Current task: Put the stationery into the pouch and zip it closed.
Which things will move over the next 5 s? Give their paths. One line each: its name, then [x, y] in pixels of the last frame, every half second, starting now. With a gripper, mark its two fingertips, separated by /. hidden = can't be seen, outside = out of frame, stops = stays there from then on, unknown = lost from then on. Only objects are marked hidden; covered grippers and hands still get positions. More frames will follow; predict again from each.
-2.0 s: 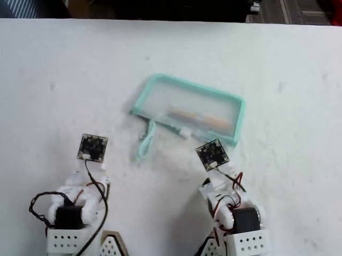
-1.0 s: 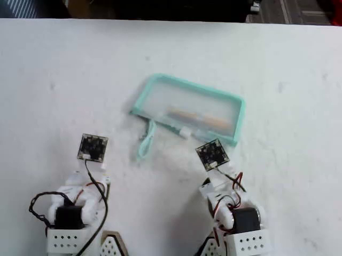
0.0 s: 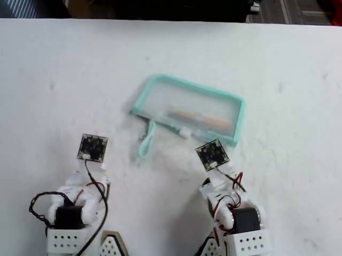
left gripper: [96, 162]/[99, 163] [96, 162]/[99, 163] [96, 157]/[98, 158] [100, 142]/[103, 143] [110, 129]/[112, 130] [107, 135]/[109, 135] [100, 133]/[103, 134] [103, 135]/[106, 136] [104, 137]/[107, 138] [105, 141]/[107, 142] [97, 141]/[100, 142]
right gripper: [209, 169]/[212, 167] [209, 169]/[212, 167] [209, 169]/[212, 167] [209, 169]/[212, 167] [209, 169]/[212, 167] [209, 169]/[212, 167] [210, 168]/[213, 167] [213, 167]/[215, 166] [220, 155]/[223, 154] [230, 135]/[234, 135] [225, 139]/[228, 138]

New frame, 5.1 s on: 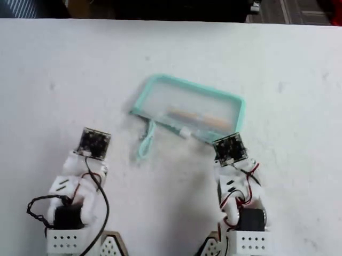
translucent teal zipper pouch: [188, 111] [188, 111] [188, 111] [188, 111] [188, 111] [187, 110] [187, 107] [186, 107] [190, 106] [193, 100] [183, 96]
left gripper: [96, 141]/[98, 141] [94, 141]/[96, 141] [94, 141]/[96, 141] [85, 138]/[88, 138] [80, 136]/[83, 136] stops
right gripper: [223, 141]/[226, 140] [204, 146]/[207, 144] [197, 151]/[201, 148] [157, 146]/[165, 140] [140, 140]/[153, 132] [142, 133]/[155, 127] [143, 131]/[150, 127] [142, 125]/[146, 123] [145, 101]/[149, 99] [156, 65]/[161, 63] [167, 49]/[174, 47]

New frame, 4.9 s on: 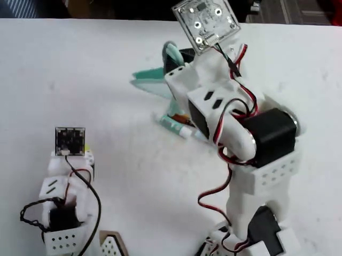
translucent teal zipper pouch: [186, 95] [174, 97] [167, 125] [166, 129] [165, 133] [164, 137] [166, 136] [165, 139] [161, 146] [157, 152] [162, 149]
left gripper: [81, 135]/[83, 135] [81, 135]/[83, 135] [81, 135]/[83, 135] [102, 138]/[104, 138] [123, 140]/[125, 141] [144, 142]/[145, 143] [133, 129]/[135, 130] [117, 125]/[119, 127] [96, 128]/[98, 129] [75, 131]/[77, 132] [102, 123]/[104, 124]
right gripper: [166, 50]/[172, 48] [174, 45]/[182, 43] [189, 53]/[199, 50] [175, 63]/[185, 60] [162, 73]/[170, 70] [149, 84]/[156, 80] [158, 106]/[166, 103] [163, 115]/[171, 112] [165, 115]/[174, 112] [167, 116]/[176, 112] [159, 106]/[168, 102]

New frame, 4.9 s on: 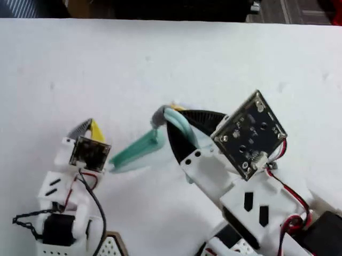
translucent teal zipper pouch: [161, 149] [164, 146] [159, 143] [157, 156] [154, 163] [153, 162] [158, 157] [156, 163] [155, 153] [152, 128] [152, 129]
left gripper: [91, 118]/[93, 119] [146, 139]/[148, 141] [119, 127]/[121, 129] [100, 128]/[117, 137] [98, 143]/[124, 164] [106, 159]/[133, 185] [122, 139]/[152, 170] [143, 144]/[172, 180] [150, 141]/[160, 163] [142, 127]/[154, 131] [139, 130]/[150, 131]
right gripper: [167, 114]/[175, 110] [130, 72]/[138, 68] [147, 97]/[155, 93] [160, 113]/[168, 109] [163, 117]/[171, 113] [163, 117]/[171, 113] [166, 119]/[174, 115] [161, 118]/[169, 114] [163, 112]/[171, 108] [164, 106]/[172, 102] [172, 106]/[179, 103]

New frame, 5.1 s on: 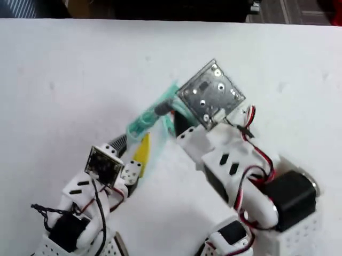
translucent teal zipper pouch: [152, 130] [153, 132] [155, 133] [154, 133] [154, 133] [154, 132] [154, 131] [150, 130] [145, 128] [136, 125] [132, 118]
left gripper: [139, 131]/[149, 133] [139, 135]/[149, 139] [141, 137]/[150, 144] [141, 137]/[150, 145] [141, 137]/[150, 145] [141, 137]/[150, 145] [141, 138]/[150, 146] [135, 135]/[145, 140] [129, 132]/[139, 135] [121, 129]/[134, 131] [115, 131]/[144, 138]
right gripper: [174, 107]/[181, 103] [188, 92]/[193, 89] [189, 84]/[195, 82] [205, 75]/[211, 73] [214, 71]/[220, 70] [222, 68]/[229, 66] [231, 65]/[238, 63] [236, 94]/[250, 86] [241, 123]/[263, 108] [224, 118]/[248, 106] [192, 94]/[215, 88]

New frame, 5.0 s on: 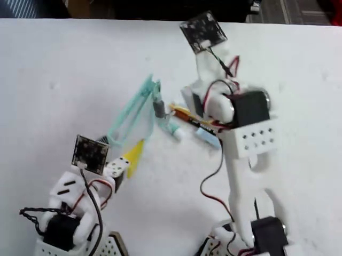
translucent teal zipper pouch: [132, 118] [126, 125] [123, 124] [123, 124] [123, 124] [123, 124] [123, 124] [123, 124] [126, 122] [128, 120] [130, 118]
left gripper: [115, 131]/[144, 138] [112, 132]/[126, 133] [111, 132]/[121, 132] [111, 132]/[121, 132] [111, 132]/[121, 132] [111, 132]/[121, 132] [111, 132]/[121, 132] [111, 132]/[122, 132] [112, 132]/[129, 134] [112, 132]/[135, 135] [112, 132]/[141, 137]
right gripper: [192, 94]/[215, 88] [200, 94]/[219, 87] [189, 106]/[203, 97] [190, 109]/[201, 100] [192, 108]/[202, 101] [192, 109]/[201, 102] [193, 108]/[199, 103] [194, 106]/[201, 102] [202, 100]/[210, 94] [210, 94]/[220, 87] [216, 89]/[227, 82]

